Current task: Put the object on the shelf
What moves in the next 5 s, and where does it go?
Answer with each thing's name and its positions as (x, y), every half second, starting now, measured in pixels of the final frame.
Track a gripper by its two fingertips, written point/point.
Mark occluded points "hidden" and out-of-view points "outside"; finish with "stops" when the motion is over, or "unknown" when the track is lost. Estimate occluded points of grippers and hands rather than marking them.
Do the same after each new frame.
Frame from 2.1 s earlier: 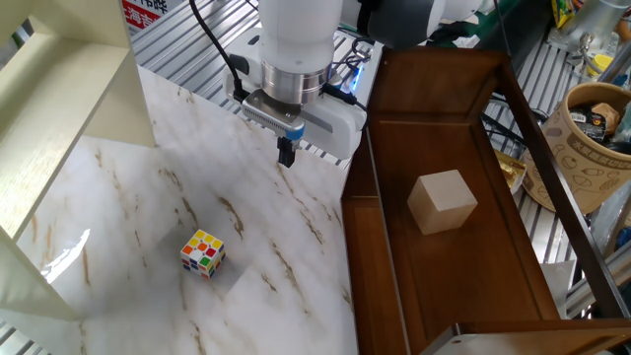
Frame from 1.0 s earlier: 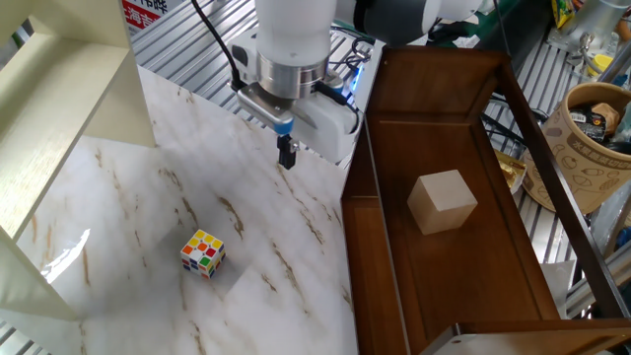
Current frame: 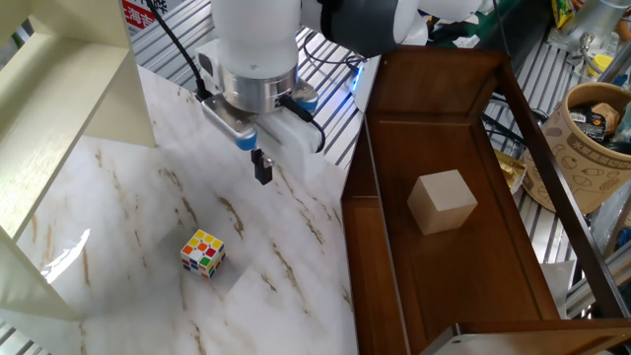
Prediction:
gripper: (264, 180)/(264, 180) (250, 187)/(250, 187) (250, 187)/(250, 187) (251, 185)/(251, 185) (249, 185)/(249, 185) (244, 190)/(244, 190) (218, 204)/(218, 204) (209, 210)/(209, 210) (212, 232)/(212, 232) (212, 238)/(212, 238) (209, 242)/(209, 242)

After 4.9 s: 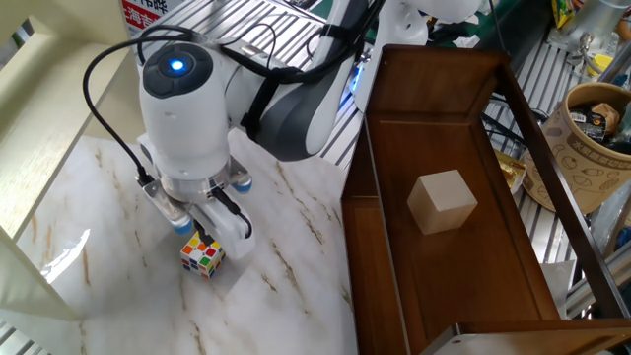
gripper: (209, 241)/(209, 241) (208, 242)/(208, 242) (205, 247)/(205, 247) (206, 249)/(206, 249) (206, 249)/(206, 249) (206, 249)/(206, 249) (195, 241)/(216, 256) (186, 239)/(223, 263) (184, 240)/(220, 264) (184, 243)/(220, 266) (184, 247)/(220, 270)

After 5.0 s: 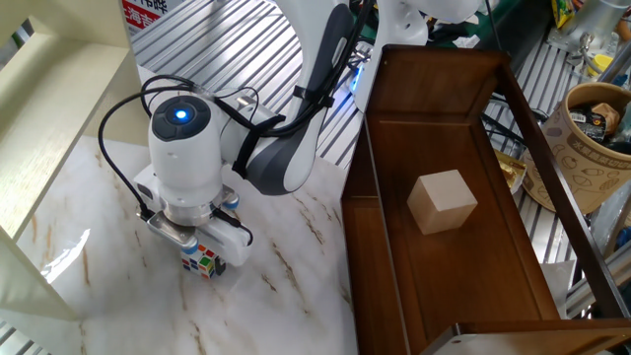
Rubik's cube: (203, 253) (203, 253) (203, 254) (203, 253) (205, 246) (206, 240) (217, 236) (226, 230) (235, 227) (239, 226) (239, 229)
gripper: (185, 248)/(221, 271) (185, 248)/(221, 271) (185, 248)/(221, 271) (191, 253)/(213, 267) (189, 243)/(210, 258) (195, 235)/(215, 253) (209, 227)/(226, 249) (216, 223)/(231, 245) (225, 218)/(239, 243) (229, 217)/(242, 243) (232, 216)/(243, 246)

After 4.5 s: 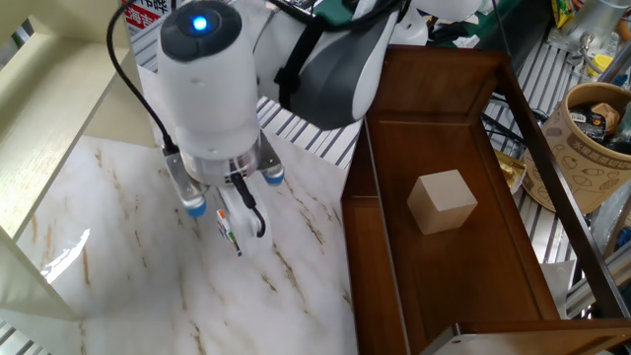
Rubik's cube: (239, 226) (239, 229) (240, 232) (241, 233) (246, 232) (261, 227) (275, 222) (299, 216) (331, 208) (349, 203) (366, 197)
gripper: (228, 217)/(242, 244) (232, 215)/(243, 245) (231, 219)/(242, 249) (227, 222)/(239, 251) (228, 221)/(239, 251) (237, 210)/(247, 241) (256, 211)/(267, 243) (292, 202)/(305, 234) (307, 196)/(321, 229) (332, 188)/(347, 220) (357, 177)/(372, 209)

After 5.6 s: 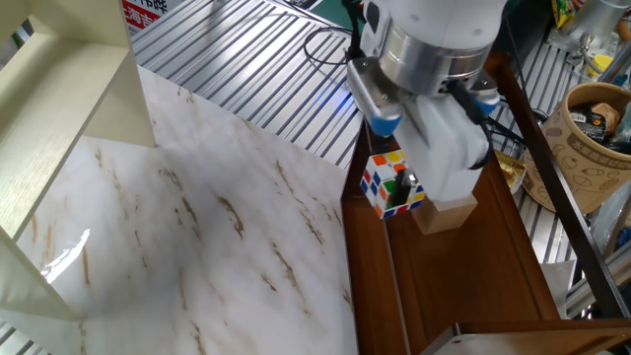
Rubik's cube: (394, 184) (411, 176) (424, 171) (425, 171) (423, 171) (429, 169) (445, 169) (454, 175) stops
gripper: (379, 167)/(395, 199) (394, 159)/(410, 190) (409, 154)/(424, 185) (410, 154)/(424, 185) (408, 153)/(422, 184) (411, 152)/(426, 183) (438, 153)/(454, 183) (439, 159)/(455, 189) stops

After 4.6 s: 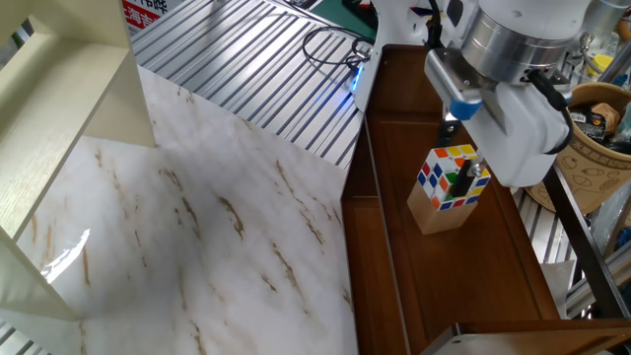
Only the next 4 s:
gripper: (438, 161)/(455, 191) (438, 161)/(455, 191) (434, 145)/(463, 194) (431, 129)/(467, 177) (401, 110)/(447, 157) (354, 107)/(405, 151) (300, 109)/(356, 145) (274, 117)/(333, 147) (254, 124)/(315, 148)

